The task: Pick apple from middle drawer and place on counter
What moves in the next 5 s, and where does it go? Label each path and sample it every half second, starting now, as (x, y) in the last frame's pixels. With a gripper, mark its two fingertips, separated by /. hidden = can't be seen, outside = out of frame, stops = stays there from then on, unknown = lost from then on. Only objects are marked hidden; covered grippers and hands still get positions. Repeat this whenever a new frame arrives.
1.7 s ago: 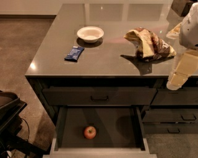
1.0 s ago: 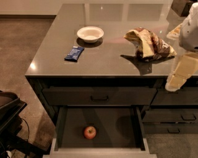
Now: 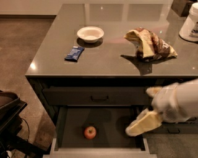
robot gripper: (127, 133)/(147, 91) (122, 138)/(144, 99) (109, 149)/(132, 115) (97, 157)/(120, 129) (94, 157)/(117, 131) (84, 155)/(107, 126) (82, 151)/(105, 123) (82, 148)/(106, 121) (83, 142)/(105, 116) (84, 138)/(104, 111) (84, 137)/(103, 110)

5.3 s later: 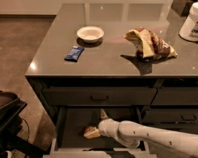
robot gripper: (84, 136)/(101, 109) (83, 136)/(100, 110) (80, 138)/(98, 112) (79, 140)/(97, 114) (79, 141)/(97, 116) (78, 142)/(96, 117) (78, 143)/(96, 118) (80, 140)/(92, 122) (81, 137)/(90, 123) (82, 138)/(90, 124) (83, 139)/(90, 125)

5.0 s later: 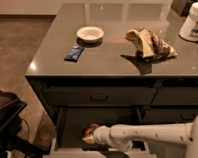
red apple: (91, 134) (96, 141) (100, 144) (100, 143) (99, 140) (98, 140) (98, 139) (107, 119) (118, 99) (120, 95) (127, 83)
robot gripper: (83, 139)/(90, 125) (87, 147)/(96, 132) (90, 150)/(100, 135) (90, 149)/(100, 134) (89, 148)/(98, 131) (88, 149)/(97, 130) (88, 148)/(97, 129) (98, 130)/(104, 108) (109, 112)/(112, 89) (111, 108)/(113, 84) (119, 97)/(118, 72)

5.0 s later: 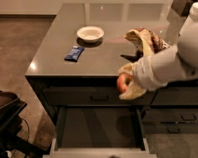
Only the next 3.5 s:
red apple: (127, 83) (132, 60) (132, 37) (125, 36) (119, 40) (119, 40) (119, 40) (121, 44)
robot gripper: (119, 97)/(118, 72) (126, 74)/(124, 51) (125, 49)/(125, 29) (117, 45)/(119, 27) (112, 48)/(114, 32) (111, 49)/(114, 32) (111, 49)/(114, 31) (114, 58)/(120, 21)

